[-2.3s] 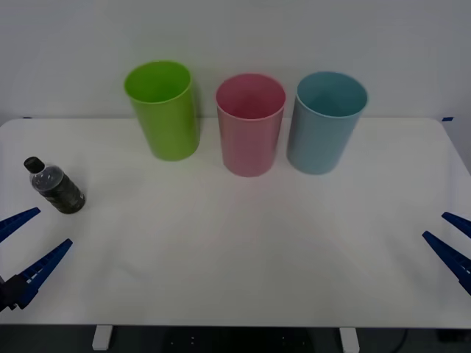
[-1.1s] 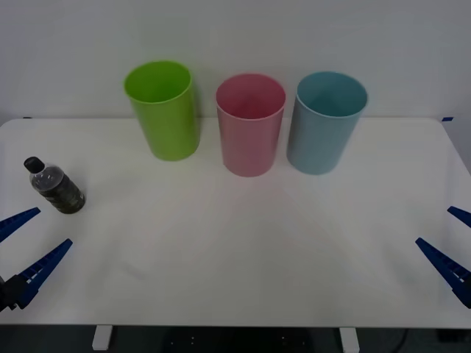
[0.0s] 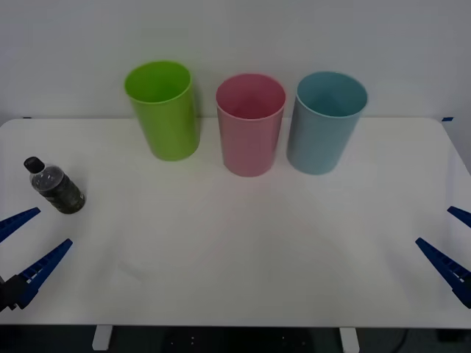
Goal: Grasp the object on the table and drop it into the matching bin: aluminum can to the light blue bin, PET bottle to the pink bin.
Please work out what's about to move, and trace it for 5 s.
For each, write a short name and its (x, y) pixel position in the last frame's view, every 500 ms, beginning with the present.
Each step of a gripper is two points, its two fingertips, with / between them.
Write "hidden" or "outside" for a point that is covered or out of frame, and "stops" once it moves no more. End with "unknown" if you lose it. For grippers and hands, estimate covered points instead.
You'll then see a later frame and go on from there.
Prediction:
robot's left gripper: (66, 240)/(36, 211) (66, 240)/(36, 211) (66, 240)/(36, 211) (66, 240)/(36, 211) (66, 240)/(36, 211) (66, 240)/(36, 211) (66, 240)/(36, 211) (64, 245)/(33, 219) (52, 240)/(13, 223) (40, 247)/outside (44, 234)/outside

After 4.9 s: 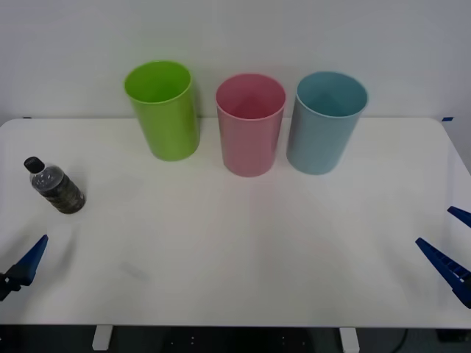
PET bottle with black cap and dark label: (57, 187) (57, 187) (57, 187) (57, 187) (57, 187) (59, 186) (60, 186) (56, 184) (50, 174) (45, 164) (63, 132)
robot's left gripper: (42, 237)/outside (55, 219)/(13, 215) (67, 201)/(26, 198) (76, 190)/(37, 186) (84, 183)/(44, 180) (83, 182)/(50, 179) (70, 180)/(60, 180) (64, 182)/(55, 181) (60, 175)/(50, 173) (59, 159)/(49, 158) (72, 128)/(64, 127)

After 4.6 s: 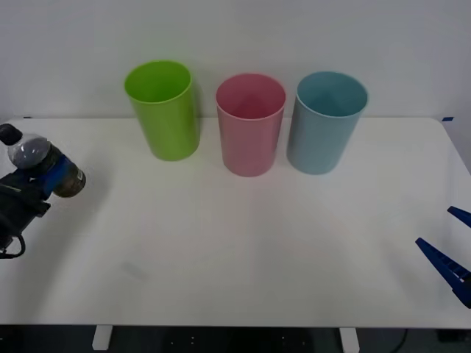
PET bottle with black cap and dark label: (44, 163) (68, 125) (100, 87) (157, 52) (209, 36) (239, 32) (247, 54) (246, 95) (245, 120) (247, 137) (250, 136)
robot's left gripper: (60, 154)/(50, 153) (78, 122)/(70, 120) (120, 76)/(112, 75) (177, 45)/(168, 42) (227, 32)/(218, 29) (259, 28)/(250, 25) (261, 29)/(251, 26) (269, 34)/(231, 22) (251, 39)/(217, 29) (218, 53)/(186, 42) (167, 78)/(137, 62)

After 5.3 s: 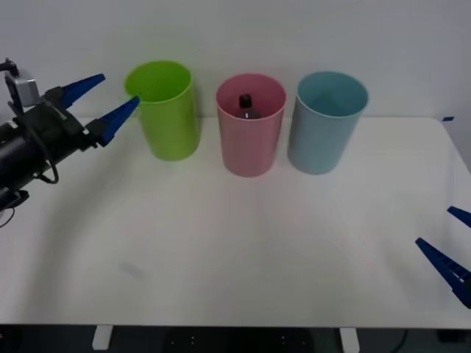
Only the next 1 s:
robot's left gripper: (137, 95)/(105, 76) (91, 135)/(57, 108) (62, 171)/(27, 141)

